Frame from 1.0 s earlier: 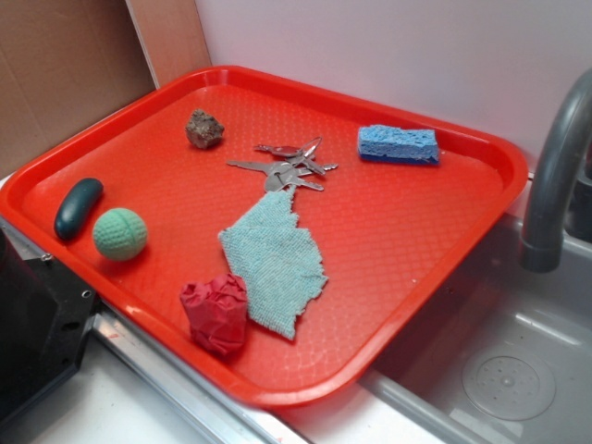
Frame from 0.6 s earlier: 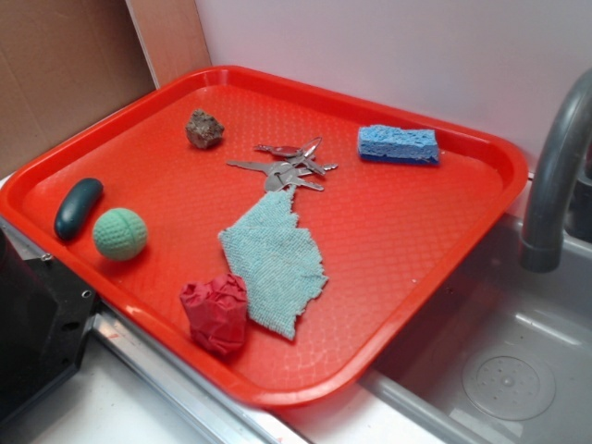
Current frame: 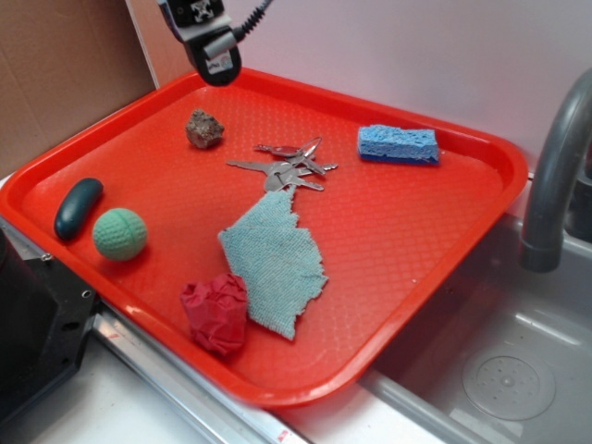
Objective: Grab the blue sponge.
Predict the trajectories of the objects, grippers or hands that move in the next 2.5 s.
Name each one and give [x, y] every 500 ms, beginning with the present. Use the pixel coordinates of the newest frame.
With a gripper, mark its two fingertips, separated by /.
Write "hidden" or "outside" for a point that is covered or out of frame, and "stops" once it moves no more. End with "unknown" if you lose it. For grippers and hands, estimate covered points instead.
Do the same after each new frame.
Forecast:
blue sponge: [398, 145] [398, 145] [398, 145] [398, 145] [398, 145] [409, 138]
robot's right gripper: [212, 42]/[236, 73] [215, 42]/[238, 73] [312, 53]/[328, 91] [357, 93]/[378, 133] [392, 122]/[404, 164] [393, 147]/[402, 179]

